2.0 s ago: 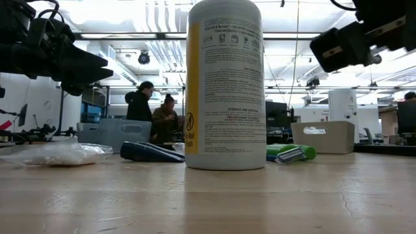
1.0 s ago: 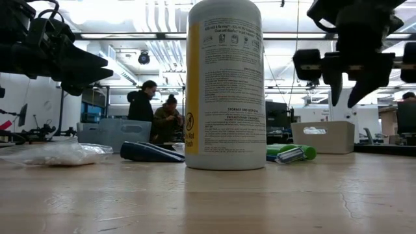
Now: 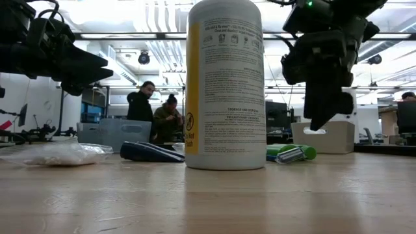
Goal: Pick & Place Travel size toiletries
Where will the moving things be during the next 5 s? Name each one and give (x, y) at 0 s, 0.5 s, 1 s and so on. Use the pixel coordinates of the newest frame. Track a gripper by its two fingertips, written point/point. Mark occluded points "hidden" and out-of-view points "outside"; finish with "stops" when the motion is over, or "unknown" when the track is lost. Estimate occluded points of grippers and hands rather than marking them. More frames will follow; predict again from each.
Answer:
green travel bottle: (296, 151) (296, 151) (296, 151) (298, 151) (299, 151) (329, 139) (412, 127) (405, 119) (397, 110) (390, 102) (350, 87)
robot's right gripper: (308, 118)/(313, 129) (311, 131)/(326, 140) (303, 149)/(318, 156) (304, 152)/(314, 156) (307, 153)/(314, 155) (351, 136)/(356, 138) outside outside outside outside (378, 76)/(378, 82)

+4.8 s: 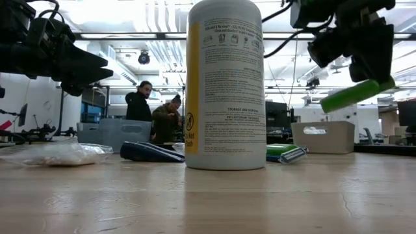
green travel bottle: (357, 94) (339, 76) (315, 51) (297, 31) (289, 14) (284, 11) (280, 11) (275, 10) (268, 11) (261, 11) (257, 8)
robot's left gripper: (109, 77)/(105, 68) (111, 74)/(108, 66) (114, 31)/(112, 14) (166, 29)/(166, 20) (231, 1)/(230, 2) (258, 1)/(257, 6) (266, 12)/(265, 17) (267, 12)/(266, 15) (260, 21)/(260, 22) (249, 16)/(252, 12) (249, 14)/(253, 9)
robot's right gripper: (385, 81)/(385, 87) (366, 65)/(366, 71) (337, 40)/(338, 48) (316, 24)/(318, 33) (309, 5)/(310, 14) (303, 10)/(303, 18) (296, 4)/(296, 13) (293, 5)/(293, 15) outside/(290, 20) (279, 5)/(271, 18) (272, 2)/(266, 10)

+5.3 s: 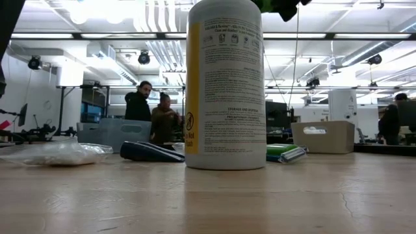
green travel bottle: (256, 5) (255, 8) (255, 8) (268, 9) (280, 11) (291, 13) (299, 16) (305, 15) hidden hidden hidden
robot's left gripper: (250, 12)/(253, 6) (249, 14)/(252, 9) (249, 14)/(252, 9) (248, 15)/(253, 7) outside outside outside (154, 5)/outside (147, 16)/outside stops
robot's right gripper: (272, 5)/(268, 10) (273, 3)/(269, 9) (273, 4)/(270, 8) (277, 4)/(274, 8) (297, 9)/(293, 14) (308, 6)/(304, 12) (316, 8)/(312, 14) (321, 6)/(316, 13) outside outside outside

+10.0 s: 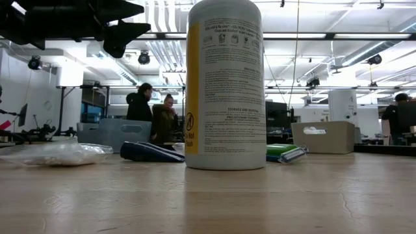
robot's left gripper: (147, 22)/(141, 5) (147, 22)/(141, 5) (147, 22)/(141, 5) (147, 22)/(141, 5) (147, 22)/(141, 6) (147, 22)/(141, 6) (147, 22)/(141, 6) (147, 22)/(141, 6) (147, 23)/(141, 6) (145, 33)/(139, 18) (145, 33)/(139, 17)
robot's right gripper: outside outside outside outside/(341, 11) (316, 10)/(313, 15) (294, 27)/(292, 36) (266, 59)/(272, 73) (254, 102)/(264, 109) (252, 125)/(263, 129) (251, 141)/(261, 144) (254, 149)/(261, 151)

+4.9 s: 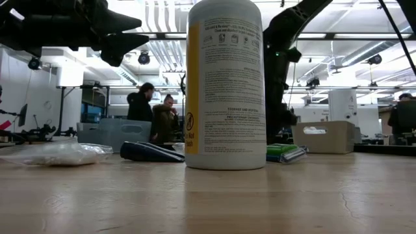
green travel bottle: (277, 151) (286, 140) (295, 130) (309, 111) (313, 87) (302, 44) (290, 14) (272, 10) (250, 2) hidden hidden
robot's left gripper: (145, 33)/(139, 17) (145, 33)/(139, 18) (145, 33)/(139, 18) (145, 33)/(139, 18) (145, 33)/(139, 18) (145, 33)/(139, 18) (142, 2)/outside outside outside outside outside
robot's right gripper: (254, 148)/(261, 150) (261, 154)/(266, 155) (265, 131)/(268, 133) (284, 100)/(286, 103) (287, 72)/(287, 77) (279, 24)/(277, 31) outside/(271, 3) outside/(252, 4) outside outside outside

